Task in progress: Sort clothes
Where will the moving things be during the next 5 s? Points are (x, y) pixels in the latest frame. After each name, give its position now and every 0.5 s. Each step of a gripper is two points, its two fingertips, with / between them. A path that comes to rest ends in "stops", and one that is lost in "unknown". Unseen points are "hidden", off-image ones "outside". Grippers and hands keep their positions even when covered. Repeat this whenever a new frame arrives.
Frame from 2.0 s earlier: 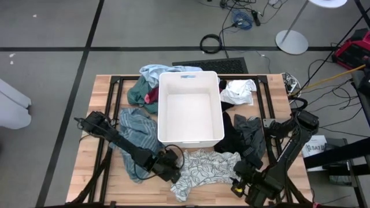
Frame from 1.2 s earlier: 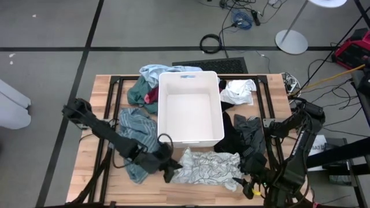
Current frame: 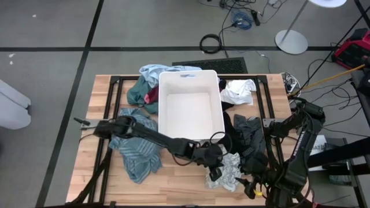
leaf-patterned white garment: (224, 168) (224, 168) (223, 169) (222, 169) (219, 170) (215, 170) (210, 169) (214, 154) (220, 120) (202, 92) (191, 95)
robot's left gripper: (223, 163)/(224, 165) (224, 167)/(225, 172) (224, 165)/(226, 174) (216, 163)/(218, 172) (195, 155)/(198, 164) (173, 148)/(178, 157) (161, 148)/(168, 156) (171, 151)/(177, 159) (192, 163)/(194, 173) (193, 158)/(196, 167) (193, 156)/(196, 165)
robot's right gripper: (237, 178)/(242, 166) (235, 172)/(242, 163) (222, 164)/(230, 156) (225, 167)/(233, 160) (227, 174)/(236, 168) (216, 173)/(223, 167) (219, 172)/(220, 172) (217, 167)/(217, 166) (225, 118)/(225, 116) (206, 80)/(206, 79) (190, 92)/(190, 91)

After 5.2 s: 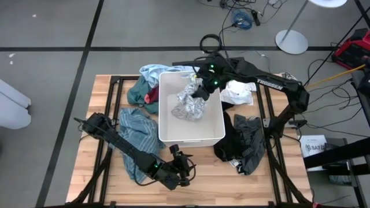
leaf-patterned white garment: (190, 102) (193, 112) stops
robot's right gripper: (192, 97)/(194, 96) (196, 93)/(199, 88) (231, 66)/(240, 61) (240, 77)/(248, 74) (234, 87)/(241, 85) (231, 95)/(234, 94) (232, 96)/(232, 96) (235, 94)/(236, 93) (229, 99)/(236, 94) (234, 96)/(234, 96) (249, 76)/(249, 76)

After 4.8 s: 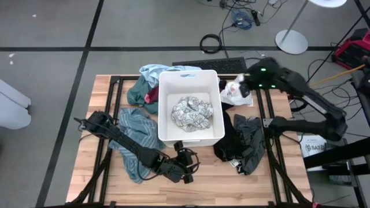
white sock: (235, 88) (248, 95) (262, 105) (247, 112) (230, 92) (195, 88) (188, 98) (191, 95) (192, 98) stops
robot's left gripper: (198, 153)/(201, 162) (198, 153)/(201, 162) (206, 158)/(207, 168) (206, 159)/(207, 169) (205, 159)/(207, 169) stops
robot's right gripper: (240, 83)/(240, 83) (264, 79)/(264, 79) (265, 95)/(265, 95) (268, 94)/(268, 94) (234, 67)/(234, 67) (194, 80)/(194, 80) (185, 84)/(185, 84) (193, 71)/(194, 68) (222, 70)/(227, 65) (236, 83)/(242, 79) (234, 84)/(241, 82)

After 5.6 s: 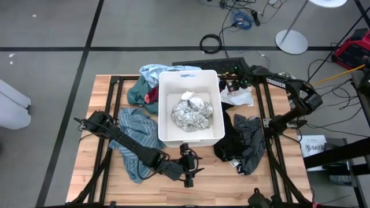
white underwear with red label: (236, 92) (236, 86) (235, 80) (260, 100) (266, 131) (265, 155) (285, 166) (267, 92) (249, 122) (232, 153) (208, 176)
robot's left gripper: (203, 159)/(204, 169) (203, 159)/(204, 169) (203, 159)/(204, 169) (203, 160)/(204, 170) (206, 168)/(207, 178) (207, 166)/(207, 177) (207, 167)/(207, 178) (206, 164)/(207, 175) (206, 160)/(207, 170) (199, 161)/(201, 172) (189, 167)/(191, 178)
robot's right gripper: (235, 86)/(241, 85) (239, 84)/(239, 84) (246, 72)/(246, 72) (273, 88)/(273, 88) (282, 122)/(282, 122) (280, 145)/(280, 145) (303, 143)/(303, 143) (280, 75)/(280, 75) (246, 98)/(246, 98) (229, 151)/(229, 151) (212, 169)/(212, 169)

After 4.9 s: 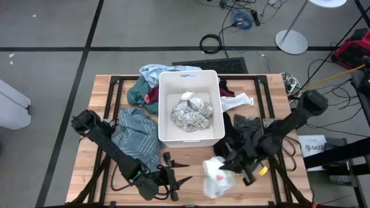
white underwear with red label: (217, 177) (199, 173) (194, 169) (193, 167) (193, 168) (193, 171) (191, 171) (188, 172) (187, 172) (187, 171) (192, 169)
robot's left gripper: (190, 166)/(192, 177) (185, 169)/(189, 179) (186, 173)/(190, 182) (190, 167)/(194, 174) (192, 174)/(192, 175) (178, 176)/(178, 177) (172, 172)/(172, 172) (172, 171)/(172, 172) (172, 171)/(173, 171) (173, 170)/(173, 171) (180, 176)/(181, 177)
robot's right gripper: (218, 167)/(218, 167) (197, 169)/(197, 169) (195, 163)/(195, 163) (195, 163)/(195, 163) (195, 165)/(195, 164) (195, 178)/(196, 169) (204, 165)/(206, 159) (205, 171)/(207, 166) (202, 171)/(204, 167) (201, 168)/(201, 168) (206, 169)/(206, 169)

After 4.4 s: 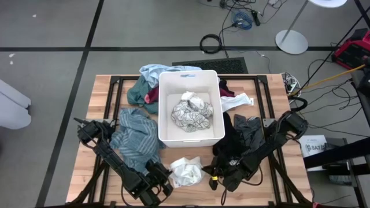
white underwear with red label: (186, 172) (191, 171) (193, 159) (193, 161) (192, 162) (189, 162) (190, 174) (190, 174) (189, 170) stops
robot's left gripper: (172, 171)/(173, 171) (179, 176)/(179, 176) (179, 168)/(180, 169) (174, 161)/(174, 162) (172, 168)/(172, 169) (174, 164)/(175, 165) (172, 187)/(172, 188) (177, 176)/(177, 177) (174, 171)/(174, 172) (180, 173)/(181, 174) (182, 167)/(184, 173)
robot's right gripper: (202, 168)/(202, 168) (207, 168)/(207, 168) (211, 155)/(211, 155) (214, 145)/(214, 145) (216, 155)/(216, 155) (206, 154)/(206, 154) (211, 185)/(211, 185) (207, 165)/(207, 165) (208, 162)/(208, 162) (205, 164)/(205, 164) (204, 166)/(207, 161)

